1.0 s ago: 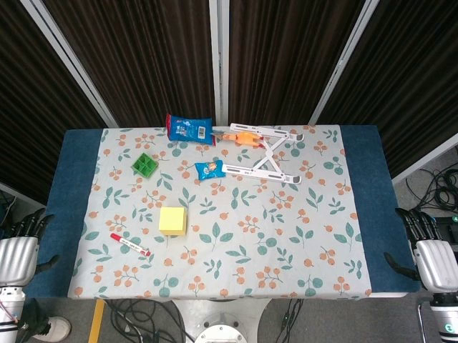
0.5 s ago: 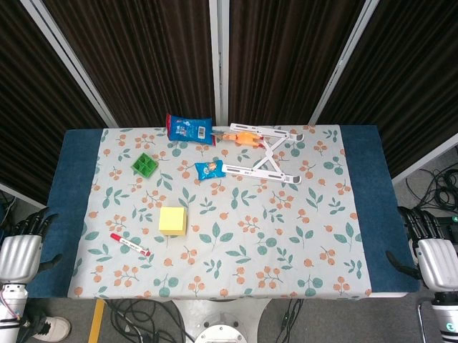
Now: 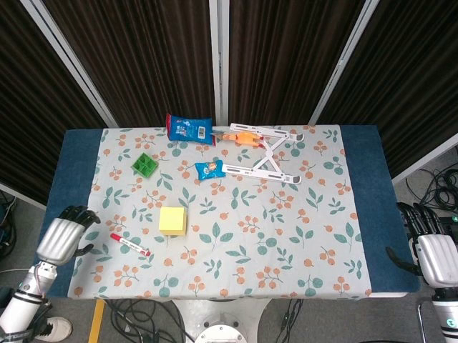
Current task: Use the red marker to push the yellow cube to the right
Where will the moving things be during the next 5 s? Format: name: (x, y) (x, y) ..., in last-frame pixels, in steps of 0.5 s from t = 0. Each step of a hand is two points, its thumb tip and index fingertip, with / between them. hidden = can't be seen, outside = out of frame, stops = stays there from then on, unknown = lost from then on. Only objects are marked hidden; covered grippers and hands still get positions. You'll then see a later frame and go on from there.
red and white marker: (130, 244) (130, 244) (130, 244) (130, 244) (130, 244) (131, 244) (120, 237) (130, 227) (146, 223) (163, 221) (181, 217)
yellow cube: (172, 221) (172, 221) (172, 221) (172, 221) (172, 221) (172, 221) (172, 221) (172, 221) (179, 220) (196, 219) (214, 216)
left robot hand: (92, 245)/(99, 222) (114, 249)/(127, 229) (122, 249)/(132, 233) (124, 248)/(133, 235) (125, 248)/(132, 236) (127, 247)/(131, 236) (115, 241)/(118, 229) (125, 230)/(128, 219) (142, 226)/(147, 215) (158, 223)/(164, 213) (176, 219)/(181, 209)
right robot hand: (387, 248)/(398, 204) (389, 249)/(399, 204) (389, 249)/(400, 206) (390, 249)/(401, 206) (390, 249)/(401, 206) (389, 249)/(400, 206) (391, 249)/(401, 206) (392, 251)/(404, 207) (395, 252)/(407, 208) stops

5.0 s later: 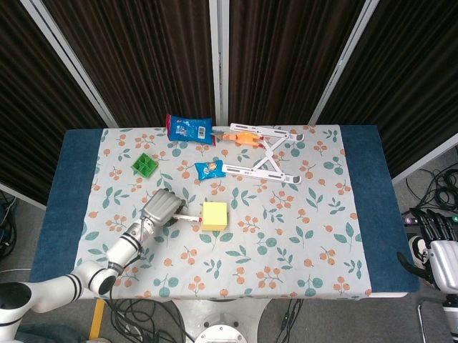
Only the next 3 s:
red and white marker: (181, 217) (197, 215) (213, 213) (220, 208) (177, 202) (142, 217) (142, 217)
yellow cube: (214, 216) (231, 215) (246, 213) (252, 211) stops
left robot hand: (176, 219)/(181, 209) (193, 218)/(199, 207) (208, 216)/(215, 205) (215, 211)/(221, 200) (173, 207)/(177, 195) (135, 220)/(140, 208) (102, 225)/(105, 191)
right robot hand: (398, 253)/(410, 209) (396, 253)/(408, 209) (395, 254)/(406, 210) (397, 254)/(408, 210) (394, 254)/(405, 210) (388, 252)/(397, 209) (391, 252)/(401, 208)

